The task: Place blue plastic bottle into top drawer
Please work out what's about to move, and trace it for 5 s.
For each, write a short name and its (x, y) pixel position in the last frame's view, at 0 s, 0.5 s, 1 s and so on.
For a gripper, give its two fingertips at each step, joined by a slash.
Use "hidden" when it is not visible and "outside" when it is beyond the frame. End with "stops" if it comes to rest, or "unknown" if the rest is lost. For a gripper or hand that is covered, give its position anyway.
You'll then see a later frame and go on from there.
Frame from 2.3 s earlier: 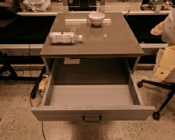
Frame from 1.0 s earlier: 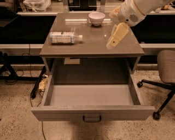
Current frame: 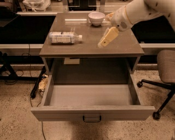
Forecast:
clear plastic bottle with blue and white label: (65, 37) (65, 37) (65, 37) (65, 37) (65, 37) (65, 37) (65, 37) (65, 37) (65, 36) (72, 34) (81, 40)
robot gripper: (100, 47)/(105, 18) (92, 47)/(96, 22) (85, 47)/(88, 24) (78, 48)/(82, 24) (74, 49)/(77, 26) (71, 49)/(73, 28) (69, 49)/(71, 29) (67, 45)/(68, 32) (67, 42)/(68, 32) (75, 40)/(75, 29) (85, 47)/(84, 34)

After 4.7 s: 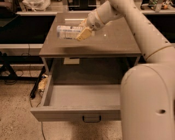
clear plastic bottle with blue and white label: (75, 33) (81, 40) (81, 42) (83, 49) (89, 63) (88, 70) (89, 72) (89, 77) (84, 77) (81, 77) (81, 85)
robot gripper: (77, 40)/(78, 28) (84, 47)/(83, 34) (84, 49)/(83, 36) (87, 56)/(86, 42) (92, 71)/(92, 57) (91, 77)/(91, 64) (91, 79)/(92, 66) (91, 83)/(92, 72) (86, 84)/(87, 72) (82, 84)/(83, 73) (86, 87)/(89, 70)

